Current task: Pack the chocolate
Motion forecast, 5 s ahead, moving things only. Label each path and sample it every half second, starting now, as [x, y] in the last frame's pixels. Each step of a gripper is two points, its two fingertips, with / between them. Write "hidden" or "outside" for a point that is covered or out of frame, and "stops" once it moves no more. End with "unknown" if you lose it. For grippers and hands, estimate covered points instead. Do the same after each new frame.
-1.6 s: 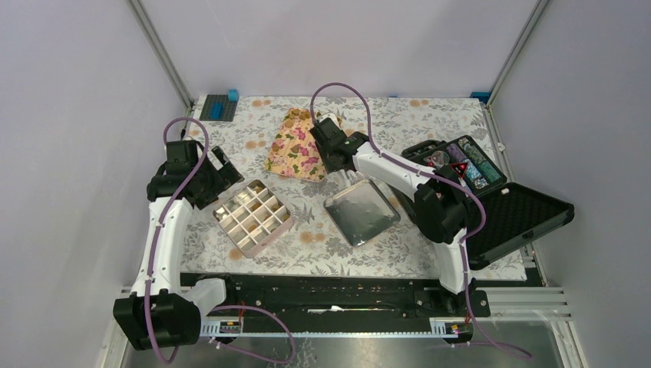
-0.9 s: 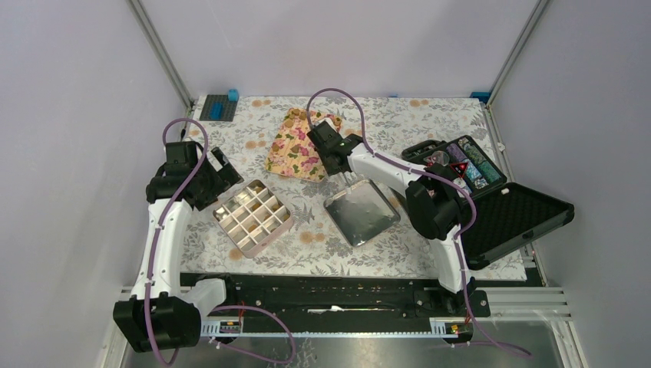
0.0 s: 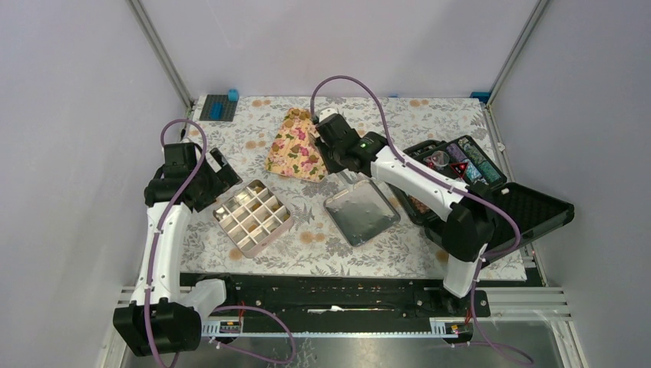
metal tongs: [336, 151] [329, 154] [324, 156] [324, 159] [327, 159] [321, 175] [303, 207] [292, 233] [288, 241] [291, 239] [296, 236]
robot's right gripper: [329, 164]/[335, 161] [328, 176]/[338, 170] [322, 174]/[333, 168] [323, 175]/[330, 170] [324, 173]/[332, 169] [322, 179]/[329, 174] [303, 211]/[310, 204] [288, 245]/[294, 237] [286, 250]/[292, 243] [283, 254]/[288, 247] [285, 243]/[290, 237]

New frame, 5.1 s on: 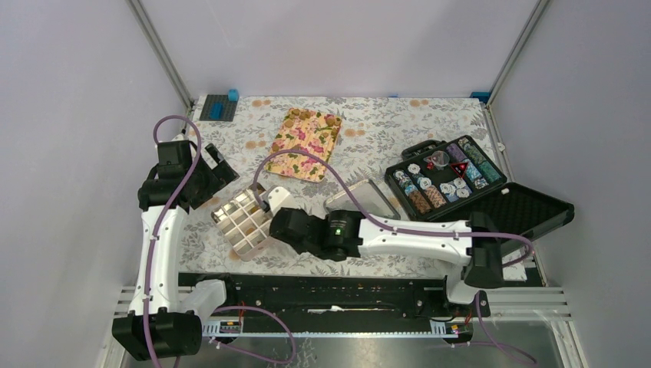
pink tin box with dividers: [251, 221] [251, 221] [251, 221] [251, 221] [251, 221] [251, 221] [253, 220] [262, 217] [275, 212] stops
pink tin lid with rabbit picture: [361, 212] [361, 212] [361, 212] [361, 212] [361, 212] [361, 212] [360, 212] [348, 198] [327, 169] [318, 177] [321, 198]
metal tongs: [297, 235] [358, 164] [356, 138] [352, 134] [357, 136] stops
robot's left gripper: [211, 194]/[236, 174] [212, 194]/[237, 174] [212, 192]/[237, 172] [212, 199]/[238, 180] [209, 208]/[234, 187] [210, 233]/[229, 208] [215, 233]/[229, 206] [239, 224]/[257, 202] [231, 182]/[254, 165] [258, 160]/[276, 158] [273, 158]/[280, 175]
robot's right gripper: [292, 234]/[297, 228] [364, 165]/[371, 163] [361, 127]/[366, 127] [345, 126]/[367, 127] [343, 189]/[367, 179] [337, 236]/[355, 225] [339, 230]/[339, 230] [328, 213]/[328, 213] [314, 176]/[314, 176] [319, 179]/[319, 179] [328, 203]/[328, 203]

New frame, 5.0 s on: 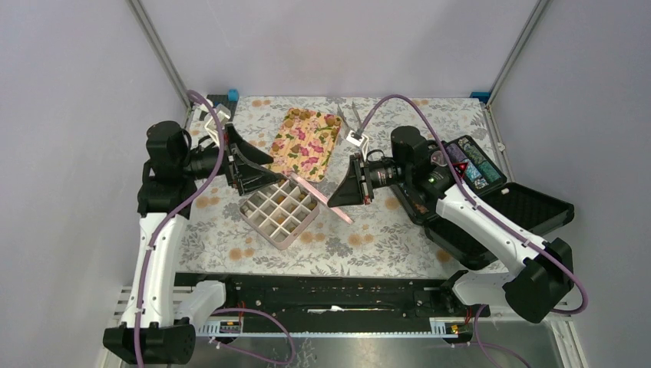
pink tin lid with rabbit picture: [321, 198] [323, 203] [313, 194] [312, 191] [309, 194] [302, 193] [286, 187] [259, 183] [262, 187] [266, 197] [267, 200]
robot's left gripper: [274, 158]/[280, 176] [293, 165]/[289, 187] [303, 173]/[296, 197] [304, 175]/[297, 196] [299, 181]/[297, 186] [295, 183]/[294, 186] [279, 164]/[280, 164] [239, 173]/[240, 171] [246, 181]/[247, 179] [250, 193]/[250, 191] [251, 197]/[251, 195]
robot's right gripper: [328, 203]/[328, 203] [329, 209]/[329, 209] [324, 195]/[324, 195] [326, 189]/[326, 189] [328, 185]/[328, 185] [345, 161]/[335, 168] [376, 131]/[388, 142] [361, 161]/[380, 168] [355, 166]/[375, 172] [355, 170]/[374, 176] [353, 175]/[374, 180]

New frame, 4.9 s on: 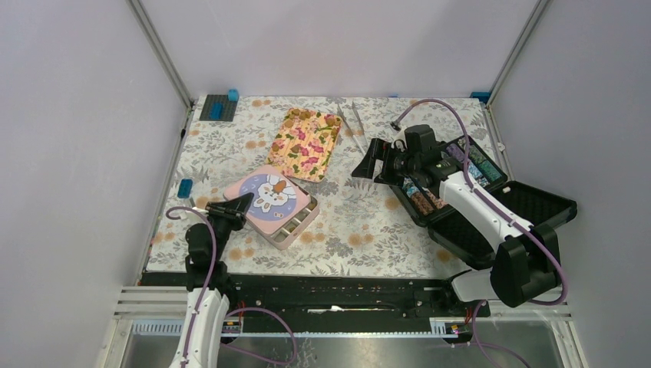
pink tin lid with rabbit picture: [267, 199] [271, 209] [271, 213] [270, 215] [270, 215] [272, 213] [274, 210] [278, 208] stops
robot's left gripper: [251, 195]/[251, 193] [254, 210]/[254, 203] [249, 220]/[253, 198] [246, 231]/[254, 206] [249, 234]/[258, 209] [248, 226]/[259, 202] [249, 227]/[259, 202] [252, 223]/[264, 198] [251, 222]/[264, 197] [249, 226]/[263, 201] [253, 221]/[267, 197]
robot's right gripper: [353, 174]/[374, 179] [352, 176]/[373, 181] [341, 180]/[363, 182] [316, 195]/[339, 193] [313, 199]/[335, 197] [300, 184]/[322, 180] [300, 189]/[318, 186] [297, 191]/[315, 188] [296, 197]/[318, 194] [299, 195]/[321, 192] [305, 192]/[328, 187]

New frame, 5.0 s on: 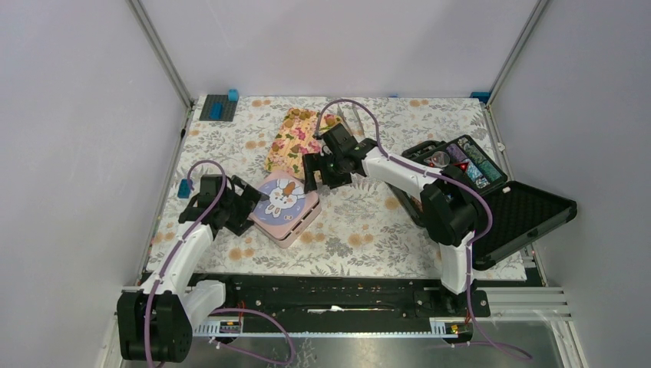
pink tin box with dividers: [282, 209] [282, 209] [282, 209] [282, 209] [282, 209] [282, 209] [282, 209] [282, 209] [283, 211] [289, 216] [294, 222]
pink tin lid with rabbit picture: [281, 205] [281, 204] [281, 204] [281, 204] [281, 204] [281, 204] [281, 204] [281, 204] [283, 206] [289, 211] [294, 217]
robot's left gripper: [253, 221]/[267, 196] [249, 206]/[267, 183] [248, 185]/[271, 169] [248, 178]/[269, 163] [248, 176]/[268, 161] [254, 178]/[275, 165] [258, 181]/[279, 169] [258, 181]/[279, 169] [263, 184]/[283, 172] [267, 198]/[287, 186] [269, 209]/[289, 197]
robot's right gripper: [306, 192]/[329, 187] [308, 194]/[331, 189] [313, 192]/[337, 187] [330, 214]/[353, 214] [324, 216]/[347, 216] [324, 218]/[346, 218] [325, 221]/[347, 221] [319, 227]/[341, 227] [318, 230]/[327, 230] [321, 232]/[321, 232] [326, 232]/[326, 232]

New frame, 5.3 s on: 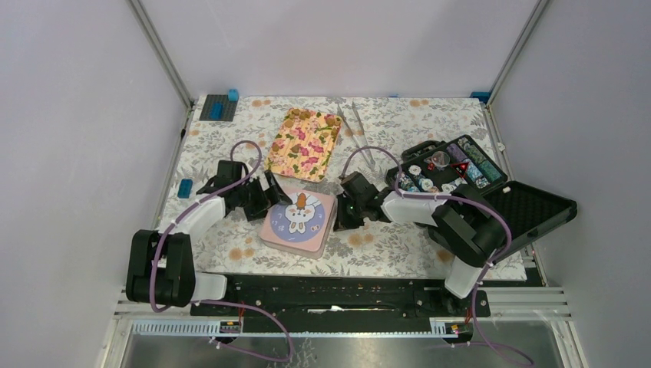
robot's left gripper: [271, 213]/[291, 201] [270, 214]/[294, 205] [273, 213]/[299, 207] [276, 213]/[302, 209] [277, 214]/[303, 209] [277, 214]/[303, 209] [277, 214]/[303, 209] [277, 214]/[303, 210] [274, 215]/[301, 211] [268, 182]/[296, 180] [280, 192]/[306, 188]
robot's right gripper: [335, 228]/[335, 228] [349, 227]/[349, 227] [350, 228]/[350, 228] [341, 210]/[341, 210] [334, 210]/[334, 210] [333, 206]/[333, 206] [332, 213]/[332, 213] [332, 220]/[332, 220] [322, 227]/[322, 227] [321, 209]/[322, 208] [330, 195]/[332, 195]

